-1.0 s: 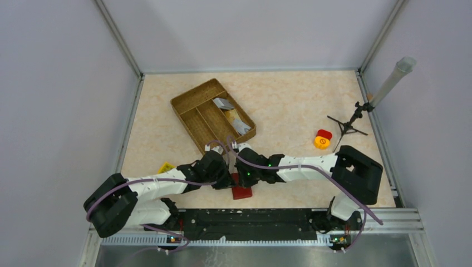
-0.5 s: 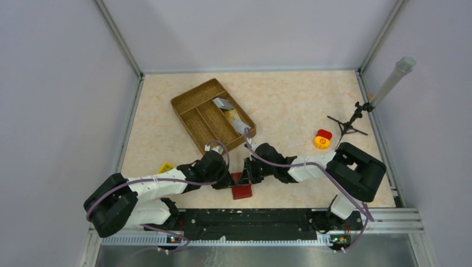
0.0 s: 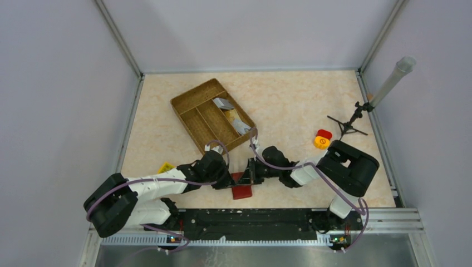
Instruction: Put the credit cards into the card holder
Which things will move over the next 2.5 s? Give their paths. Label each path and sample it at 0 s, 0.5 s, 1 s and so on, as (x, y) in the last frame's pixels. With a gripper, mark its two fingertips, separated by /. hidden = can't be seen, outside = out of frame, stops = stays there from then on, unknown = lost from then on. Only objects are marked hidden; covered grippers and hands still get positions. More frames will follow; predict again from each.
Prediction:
red card holder: (240, 186) (242, 185) (244, 183) (249, 178) stops
robot's left gripper: (234, 185)/(235, 185) (235, 184)/(236, 184) (235, 184)/(236, 184) (225, 176)/(236, 174) (204, 140)/(222, 134) (162, 128)/(183, 120)
robot's right gripper: (239, 184)/(239, 184) (241, 183)/(241, 183) (242, 183)/(242, 183) (247, 173)/(248, 173) (262, 149)/(274, 149) (311, 124)/(327, 127)

